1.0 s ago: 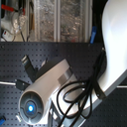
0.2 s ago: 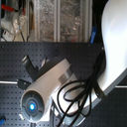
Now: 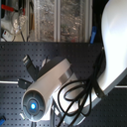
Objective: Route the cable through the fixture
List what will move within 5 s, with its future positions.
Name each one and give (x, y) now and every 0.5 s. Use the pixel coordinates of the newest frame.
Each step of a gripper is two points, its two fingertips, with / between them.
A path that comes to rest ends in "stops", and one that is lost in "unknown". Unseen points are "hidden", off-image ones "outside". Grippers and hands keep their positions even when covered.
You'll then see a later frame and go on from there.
white cable: (63, 84) (63, 84) (63, 86) (63, 90) (62, 90) (62, 90) (62, 90) (62, 92) (62, 92) stops
robot gripper: (50, 82)/(51, 85) (50, 81)/(52, 85) (51, 83)/(52, 87) (48, 89)/(49, 92) (43, 89)/(44, 92) (39, 90)/(40, 93) (35, 89)/(37, 92) (35, 92)/(37, 95) (35, 92)/(37, 95) (35, 92)/(37, 95) (33, 93)/(36, 95)

